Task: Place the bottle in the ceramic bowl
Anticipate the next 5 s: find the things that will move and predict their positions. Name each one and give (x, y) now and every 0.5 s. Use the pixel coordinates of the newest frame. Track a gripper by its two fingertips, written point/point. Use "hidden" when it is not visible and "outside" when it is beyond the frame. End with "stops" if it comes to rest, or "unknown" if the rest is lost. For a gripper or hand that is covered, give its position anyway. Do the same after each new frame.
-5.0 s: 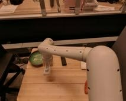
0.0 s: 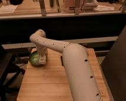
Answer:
small pale bottle: (43, 60) (43, 60) (43, 60) (43, 60) (43, 60) (43, 59) (43, 59) (43, 59) (42, 60) (40, 61) (39, 61)
robot's right gripper: (46, 55)/(43, 55) (46, 54)/(43, 55) (46, 54)/(42, 54) (46, 54)/(42, 54) (47, 54)/(42, 54) (47, 54)/(41, 54) (47, 54)/(42, 54) (46, 54)/(42, 54) (43, 54)/(42, 54) (42, 55)/(40, 55) (44, 55)/(35, 56)

